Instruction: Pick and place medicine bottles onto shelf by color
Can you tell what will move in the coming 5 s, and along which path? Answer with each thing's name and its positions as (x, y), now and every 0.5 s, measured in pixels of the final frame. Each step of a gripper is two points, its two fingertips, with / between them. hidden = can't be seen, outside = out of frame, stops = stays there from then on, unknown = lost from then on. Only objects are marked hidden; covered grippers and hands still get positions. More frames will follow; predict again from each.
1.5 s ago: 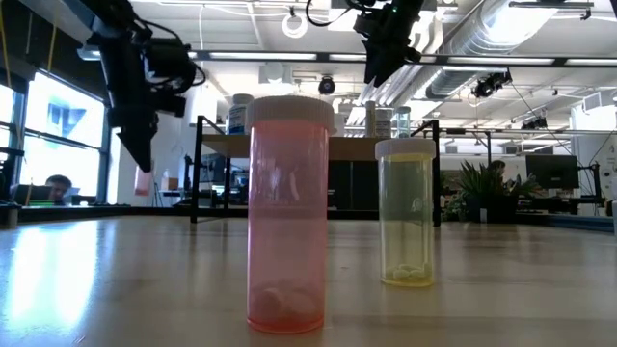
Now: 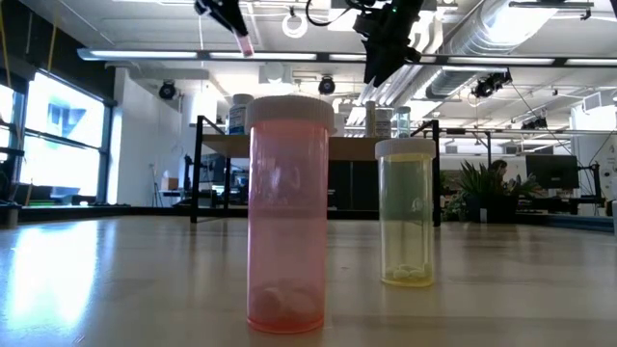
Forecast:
robot's left gripper: (241, 36)/(244, 35) (276, 70)/(278, 69) (278, 99)/(278, 98) (279, 113)/(278, 111) (278, 113)/(278, 111) (279, 114)/(278, 111) (274, 99)/(273, 98) (274, 89)/(273, 87) (265, 45)/(263, 32) (242, 26)/(233, 6) (197, 31)/(184, 7)
robot's right gripper: (366, 83)/(375, 87) (366, 83)/(375, 87) (366, 83)/(375, 87) (366, 83)/(374, 87) (366, 83)/(375, 87) (368, 83)/(378, 88) (368, 68)/(377, 73) (370, 64)/(379, 70) (383, 74)/(391, 80) (407, 62)/(417, 68) (493, 95)/(502, 98)

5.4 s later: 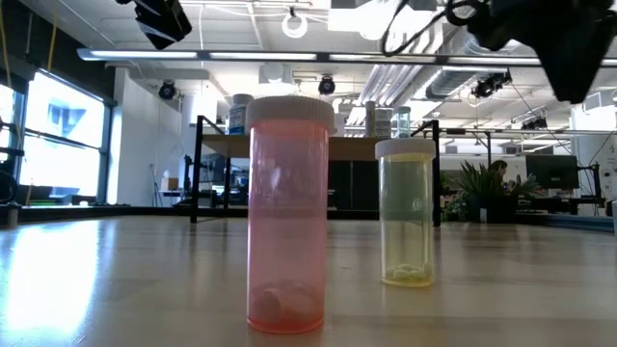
clear pill bottle with white cap: (615, 218) (615, 218) (615, 219) (614, 225) (610, 227) (601, 227) (590, 226) (586, 226) (523, 186) (420, 119) (334, 62)
robot's left gripper: (182, 38)/(168, 14) (174, 30)/(157, 4) (172, 29)/(155, 2) (173, 29)/(156, 3) (173, 29)/(156, 3) (181, 42)/(172, 19) (183, 46)/(178, 25) (184, 46)/(178, 25) (184, 46)/(178, 25) (190, 42)/(180, 23) (237, 10)/outside
robot's right gripper: (567, 101)/(580, 103) outside outside outside outside outside/(590, 192) outside/(571, 229) outside/(595, 240) (581, 216)/(558, 216) (407, 125)/(406, 133) (321, 69)/(329, 81)

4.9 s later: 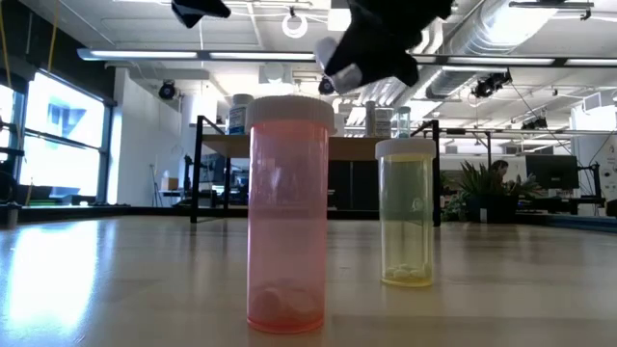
clear pill bottle with white cap: (337, 65) (318, 50) (319, 55) (324, 66) (321, 62) (318, 59) (316, 56) (314, 55) (313, 57) (302, 68) (298, 70)
robot's left gripper: (229, 14)/outside (267, 18)/(266, 4) (297, 45)/(298, 32) (306, 60)/(307, 46) (309, 59)/(309, 41) (316, 51)/(316, 33) (311, 57)/(312, 41) (311, 54)/(311, 45) (310, 55)/(310, 46) (295, 73)/(298, 68) (283, 75)/(287, 70)
robot's right gripper: (330, 78)/(338, 90) (307, 54)/(314, 63) (314, 70)/(319, 78) (319, 76)/(324, 84) (320, 76)/(324, 85) (314, 68)/(317, 77) (310, 63)/(313, 72) (307, 61)/(311, 70) (307, 62)/(314, 75) (314, 58)/(323, 72) (315, 61)/(325, 74)

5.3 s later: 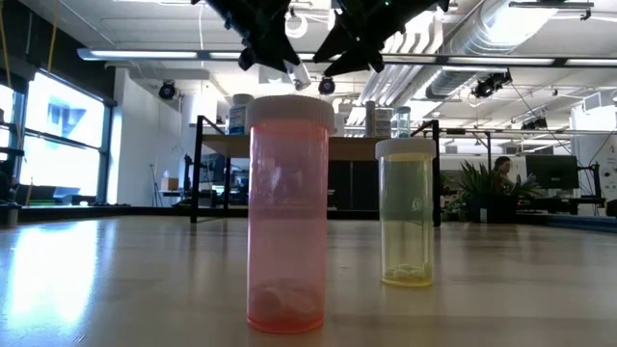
clear pill bottle with white cap: (297, 70) (303, 93) hidden hidden hidden hidden hidden hidden hidden hidden hidden
robot's left gripper: (292, 70)/(297, 64) (301, 94)/(306, 88) (301, 113)/(306, 108) (300, 114)/(306, 109) (300, 115)/(305, 110) (299, 115)/(306, 110) (296, 91)/(301, 87) (275, 59)/(275, 46) (245, 42)/(233, 15) (201, 53)/(176, 16) (195, 52)/(171, 13)
robot's right gripper: (315, 61)/(325, 74) (336, 36)/(350, 50) (337, 35)/(351, 49) (337, 36)/(351, 50) (340, 40)/(353, 53) (339, 39)/(352, 53) (335, 30)/(345, 49) (360, 11)/(366, 42) outside/(372, 27) (388, 6)/(378, 59) (397, 90)/(382, 130)

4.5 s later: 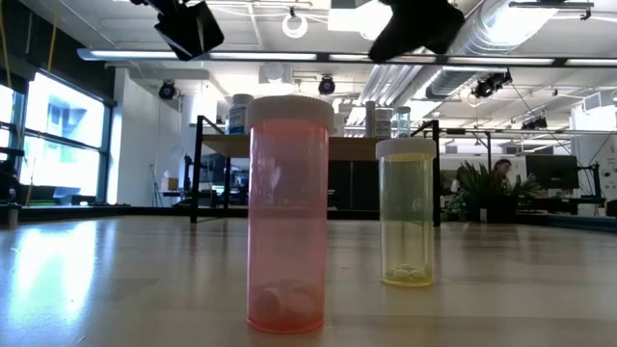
yellow pill bottle: (406, 212) (406, 212) (406, 212) (404, 204) (359, 80) (339, 33) (364, 41) (370, 60) (347, 77) (340, 99) (340, 110)
robot's left gripper: (201, 53)/(176, 16) (195, 52)/(171, 13) (195, 52)/(172, 13) (194, 53)/(171, 14) (198, 53)/(176, 15) (232, 70)/(220, 46) (266, 82)/(268, 67) (264, 92)/(268, 81) (262, 95)/(268, 84) stops
robot's right gripper: (388, 6)/(378, 59) (397, 90)/(382, 130) (401, 151)/(385, 172) (410, 167)/(400, 179) (361, 48)/(363, 71) (335, 7)/(341, 20) (360, 29)/(365, 34) (372, 51)/(377, 54) (345, 68)/(349, 70) (334, 96)/(337, 98) (336, 121)/(340, 123)

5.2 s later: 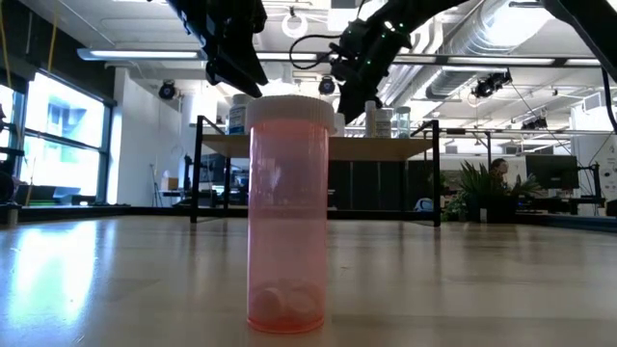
robot's left gripper: (260, 96)/(266, 85) (261, 96)/(266, 85) (261, 96)/(266, 85) (261, 96)/(266, 85) (261, 96)/(266, 85) (261, 96)/(266, 85) (254, 101)/(258, 90) (241, 101)/(239, 89) (232, 95)/(225, 81) (224, 79)/(213, 59) (213, 12)/outside
robot's right gripper: (337, 121)/(340, 124) (339, 122)/(343, 124) (339, 129)/(342, 131) (342, 130)/(345, 133) (343, 131)/(347, 133) (343, 129)/(349, 133) (347, 101)/(353, 107) (358, 82)/(364, 90) (388, 63)/(396, 74) (443, 49)/(457, 64) (485, 33)/(503, 51)

